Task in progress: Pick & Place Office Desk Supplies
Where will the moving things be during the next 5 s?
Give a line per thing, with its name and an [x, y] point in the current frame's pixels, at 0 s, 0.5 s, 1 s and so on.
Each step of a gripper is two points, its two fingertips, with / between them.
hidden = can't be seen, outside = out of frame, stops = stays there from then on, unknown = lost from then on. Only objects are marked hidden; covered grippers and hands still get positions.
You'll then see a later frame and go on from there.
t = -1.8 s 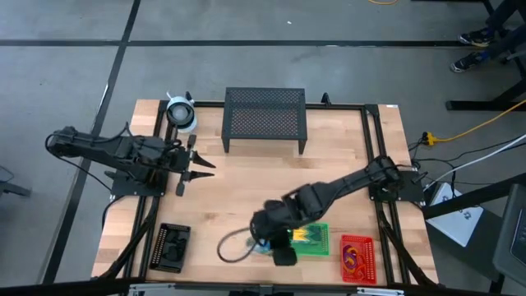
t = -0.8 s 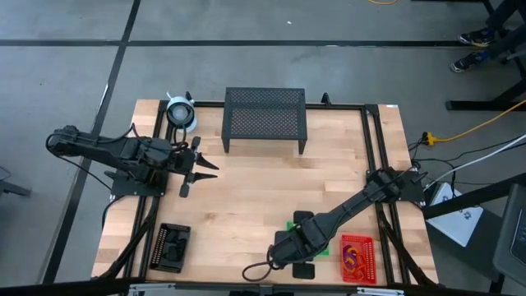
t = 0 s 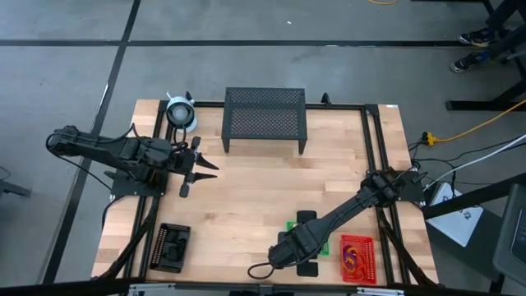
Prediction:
green plastic basket: [308, 238] [314, 238] [312, 238] [311, 236] [313, 231] stops
robot's left gripper: [218, 171]/[216, 178] [218, 171]/[216, 178] [218, 172]/[216, 178] [218, 172]/[216, 178] [218, 172]/[216, 178] [214, 174]/[212, 180] [201, 182]/[201, 188] [196, 186]/[197, 192] [188, 205]/[190, 210] [178, 217]/[180, 222] [169, 220]/[169, 227]
robot's right gripper: [308, 248]/[308, 242] [320, 249]/[320, 242] [313, 250]/[313, 243] [311, 248]/[311, 242] [312, 251]/[315, 229] [291, 249]/[294, 231] [277, 221]/[285, 207] [284, 220]/[295, 208] [285, 217]/[296, 204] stops

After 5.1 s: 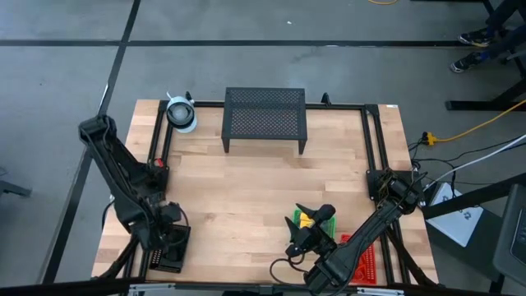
black plastic basket: [170, 247] [169, 247] [184, 242] [211, 224] [235, 192] [234, 211] [238, 212] stops
robot's left gripper: [169, 220]/[169, 226] [169, 220]/[169, 225] [175, 222]/[175, 222] [197, 207]/[197, 208] [218, 178]/[218, 179] [221, 195]/[221, 195] [225, 197]/[225, 197] [226, 192]/[226, 195] [228, 174]/[231, 182] [207, 187]/[214, 192] [214, 212]/[222, 216]

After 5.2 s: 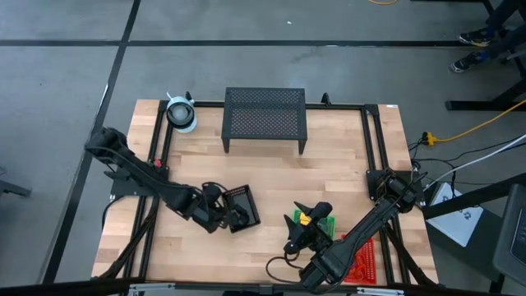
black plastic basket: [241, 209] [241, 209] [238, 210] [234, 211] [231, 215] [228, 219] [227, 218] [226, 217] [225, 200] [224, 172] [229, 139]
robot's left gripper: [216, 211]/[223, 216] [220, 204]/[227, 207] [220, 206]/[227, 210] [220, 204]/[223, 207] [218, 202]/[219, 203] [221, 205]/[225, 209] [219, 203]/[222, 206] [219, 206]/[221, 209] [220, 204]/[220, 204] [219, 177]/[219, 177] [222, 126]/[222, 126]

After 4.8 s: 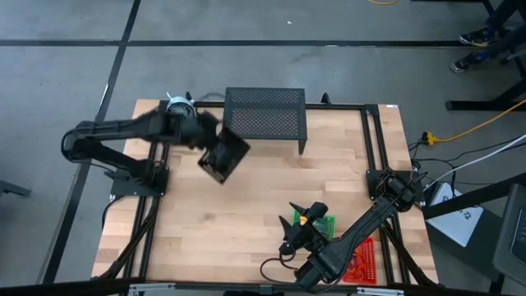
black plastic basket: [224, 155] [237, 117] [243, 98] [242, 99] [238, 102] [238, 103] [239, 108] stops
robot's left gripper: [221, 143]/[221, 143] [231, 110]/[231, 110] [237, 94]/[237, 94] [235, 96]/[235, 96] [229, 99]/[229, 99] [230, 101]/[230, 101] [227, 96]/[231, 96] [230, 98]/[231, 98] [235, 89]/[237, 90] [257, 110]/[257, 110] [216, 96]/[216, 96]

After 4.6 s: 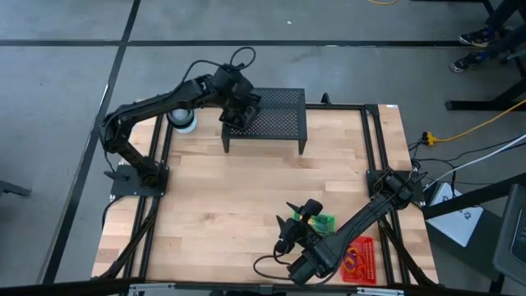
robot's left gripper: [258, 110]/[258, 110] [203, 101]/[203, 101] [202, 113]/[203, 113] [215, 118]/[215, 118] [223, 119]/[223, 119] [227, 120]/[227, 120] [214, 109]/[214, 109] [200, 97]/[200, 98] [206, 141]/[206, 141] [207, 145]/[207, 145] [203, 135]/[203, 135]
robot's right gripper: [277, 215]/[287, 202] [280, 214]/[289, 202] [279, 215]/[288, 202] [278, 215]/[287, 202] [278, 215]/[287, 202] [278, 215]/[287, 203] [278, 215]/[287, 203] [273, 214]/[283, 202] [268, 216]/[279, 204] [255, 195]/[268, 184] [255, 199]/[268, 187]

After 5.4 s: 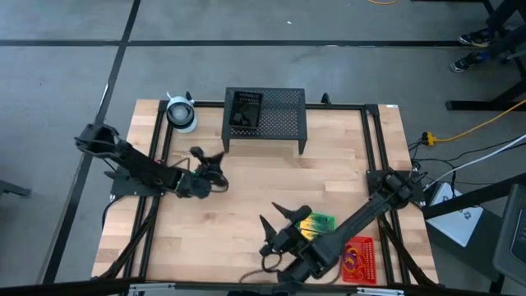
robot's left gripper: [225, 152]/[225, 153] [258, 210]/[258, 210] [265, 233]/[265, 233] [258, 235]/[258, 235] [256, 236]/[256, 236] stops
robot's right gripper: [261, 213]/[273, 201] [271, 252]/[277, 234] [288, 252]/[295, 236] [303, 241]/[311, 229] [321, 235]/[333, 228] [328, 235]/[340, 230] [333, 229]/[345, 223] [329, 225]/[337, 218] [335, 222]/[339, 212] [331, 225]/[334, 215] [333, 220]/[335, 212]

